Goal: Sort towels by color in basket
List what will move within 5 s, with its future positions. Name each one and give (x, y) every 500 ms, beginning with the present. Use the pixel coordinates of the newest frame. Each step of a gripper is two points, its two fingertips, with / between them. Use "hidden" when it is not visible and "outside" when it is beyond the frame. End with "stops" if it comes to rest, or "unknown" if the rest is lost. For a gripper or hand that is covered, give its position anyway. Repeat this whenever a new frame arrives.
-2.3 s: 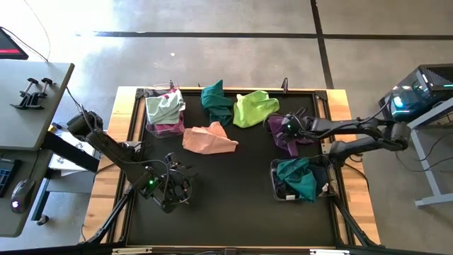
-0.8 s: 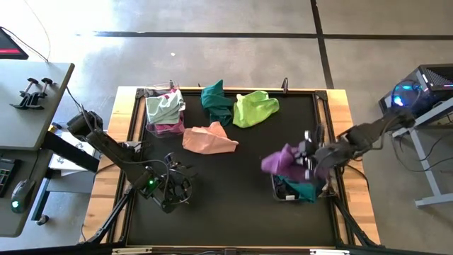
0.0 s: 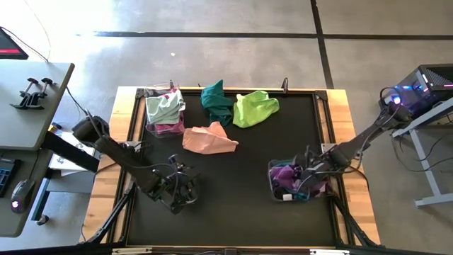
purple towel: (295, 177) (294, 176) (295, 176) (294, 176) (290, 170) (290, 171) (292, 171) (294, 170) (293, 169) (294, 167) (296, 165)
clear plastic basket: (298, 179) (297, 178) (295, 178) (295, 178) (291, 172) (291, 172) (292, 171) (293, 170) stops
right gripper: (290, 176)/(290, 173) (291, 178)/(290, 170) (293, 170)/(291, 161) (292, 177)/(291, 174) (288, 171)/(287, 167) (286, 172)/(285, 164) (277, 174)/(277, 165) (282, 170)/(282, 164) (291, 168)/(290, 162) (295, 167)/(294, 162) (297, 166)/(296, 161)

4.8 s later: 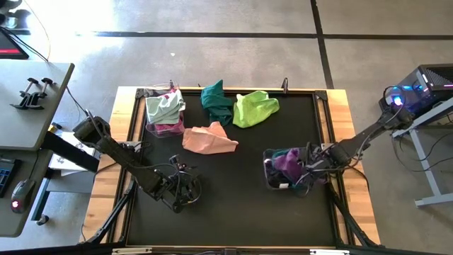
right gripper: (293, 168)/(292, 164) (302, 164)/(301, 155) (299, 168)/(298, 160) (294, 167)/(292, 159) (283, 169)/(282, 163) (282, 164)/(280, 159) (280, 165)/(278, 159) (279, 168)/(278, 162) (281, 165)/(280, 158) (285, 164)/(283, 157) (285, 166)/(283, 159)

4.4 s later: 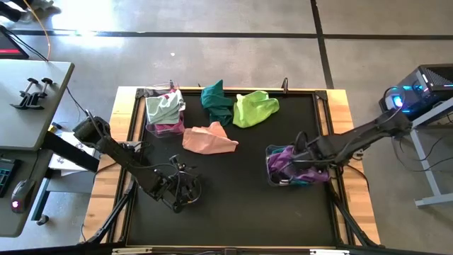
left gripper: (197, 167)/(202, 175) (197, 167)/(202, 175) (197, 167)/(202, 175) (197, 167)/(202, 175) (197, 167)/(202, 175) (197, 167)/(202, 175) (201, 162)/(209, 171) (207, 155)/(219, 167) (213, 127)/(221, 143) (214, 136)/(217, 142) (211, 141)/(212, 144)
right gripper: (285, 164)/(283, 157) (285, 165)/(283, 159) (285, 167)/(284, 161) (285, 168)/(284, 164) (293, 155)/(291, 151) (280, 163)/(282, 154) (261, 170)/(262, 160) (241, 174)/(241, 166) (237, 174)/(240, 166) stops

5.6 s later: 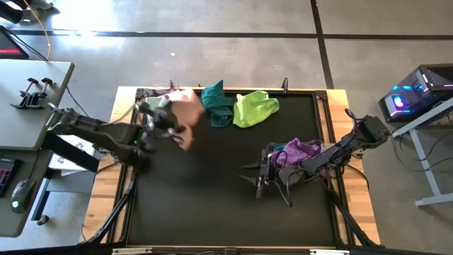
peach towel: (185, 115) (172, 105) (166, 104) (168, 107) (170, 109) (169, 108) (169, 108) (166, 113) (163, 116) stops
left gripper: (179, 111)/(181, 113) (171, 104)/(173, 106) (169, 106)/(171, 108) (170, 107)/(173, 111) (165, 102)/(173, 111) (155, 102)/(166, 115) (161, 102)/(171, 113) (165, 110)/(170, 116) (165, 108)/(170, 113) (169, 108)/(175, 113) (193, 132)/(198, 137)
right gripper: (238, 176)/(239, 167) (238, 176)/(239, 167) (238, 174)/(239, 165) (237, 171)/(239, 163) (237, 171)/(239, 163) (237, 169)/(239, 161) (236, 168)/(239, 160) (236, 169)/(239, 160) (237, 166)/(239, 158) (237, 158)/(240, 150) (237, 132)/(242, 119)

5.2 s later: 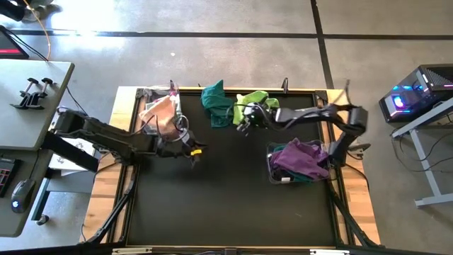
lime green towel: (254, 108) (254, 108) (244, 133) (235, 157) (227, 176) (228, 176) (226, 172) (181, 122) (162, 107) stops
left gripper: (203, 142)/(207, 147) (205, 145)/(210, 149) (213, 154)/(215, 161) (220, 163)/(221, 173) (226, 170)/(226, 182) (228, 173)/(228, 179) (226, 171)/(226, 174) (175, 117)/(177, 120) (156, 102)/(162, 106) (153, 94)/(161, 101) (152, 88)/(162, 97)
right gripper: (236, 121)/(242, 107) (239, 115)/(242, 111) (237, 135)/(239, 131) (235, 155)/(236, 151) (233, 171)/(233, 167) (232, 172)/(232, 168) (234, 173)/(234, 166) (238, 169)/(239, 160) stops

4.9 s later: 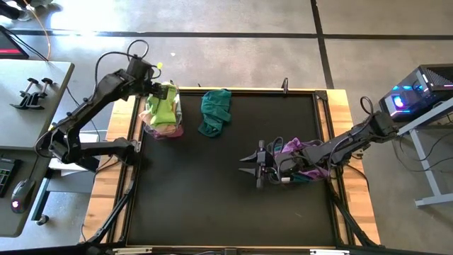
teal towel: (215, 112) (215, 112) (215, 112) (215, 112) (215, 112) (219, 121) (223, 129) (226, 140) (229, 154) (226, 156) (232, 148)
left gripper: (151, 86)/(162, 96) (156, 95)/(163, 101) (161, 103)/(166, 107) (156, 88)/(161, 92) (206, 99)/(215, 110) (216, 111)/(221, 119) (225, 122)/(228, 127) (230, 136)/(231, 139) (228, 154)/(230, 156) (226, 154)/(229, 157) (213, 153)/(223, 162)
right gripper: (238, 169)/(239, 160) (238, 169)/(239, 160) (238, 169)/(239, 160) (238, 169)/(239, 160) (237, 169)/(238, 161) (240, 178)/(241, 169) (244, 187)/(243, 178) (243, 186)/(243, 175) (237, 171)/(237, 157) (228, 157)/(229, 153) (239, 153)/(240, 149)

